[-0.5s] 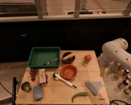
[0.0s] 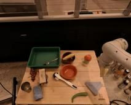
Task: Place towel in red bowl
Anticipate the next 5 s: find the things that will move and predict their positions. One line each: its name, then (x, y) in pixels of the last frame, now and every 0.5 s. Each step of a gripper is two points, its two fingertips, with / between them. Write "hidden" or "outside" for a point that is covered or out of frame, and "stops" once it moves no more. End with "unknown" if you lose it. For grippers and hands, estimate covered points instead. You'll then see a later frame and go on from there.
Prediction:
robot's right gripper: (102, 77)/(98, 62) (102, 77)/(98, 62) (102, 77)/(98, 62) (101, 81)/(96, 66) (100, 85)/(95, 70) (99, 89)/(94, 74) (99, 92)/(93, 77) (99, 95)/(93, 80) (98, 97)/(92, 82) (98, 97)/(92, 82) (98, 99)/(91, 83)

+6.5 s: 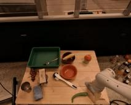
blue-grey triangular towel: (94, 87) (94, 87) (94, 87) (94, 86) (94, 84) (94, 82) (95, 80) (93, 79) (91, 78) (90, 77) (88, 76)
robot's right gripper: (96, 100)/(90, 85) (98, 99)/(92, 84) (96, 94)/(93, 87) (95, 91)/(95, 90) (96, 89)/(96, 88) (96, 87)/(96, 86) (95, 83)/(95, 82) (91, 79)/(90, 78) (88, 78)/(87, 77) (85, 76)/(85, 76) (84, 75)/(84, 74)

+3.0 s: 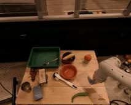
blue-grey triangular towel: (95, 80) (93, 79) (91, 78) (90, 77) (88, 76) (86, 75) (84, 74) (83, 73) (81, 73) (79, 72) (78, 71)
robot's right gripper: (95, 83)/(95, 82) (91, 79)/(90, 78) (88, 78)/(87, 77) (85, 76)/(85, 76) (84, 75)/(84, 74) (83, 74)/(83, 73) (82, 73)/(81, 73) (81, 73)/(80, 72) (80, 73)/(79, 72) (79, 73)/(79, 72) (79, 73)/(78, 72)

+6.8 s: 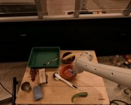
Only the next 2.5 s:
blue-grey triangular towel: (74, 71) (70, 70) (68, 70) (67, 71) (67, 72) (68, 72)
robot's right gripper: (75, 72)/(75, 72) (71, 71)/(71, 71) (72, 73)/(67, 69) (75, 75)/(64, 67) (75, 75)/(64, 67) (75, 74)/(64, 65)

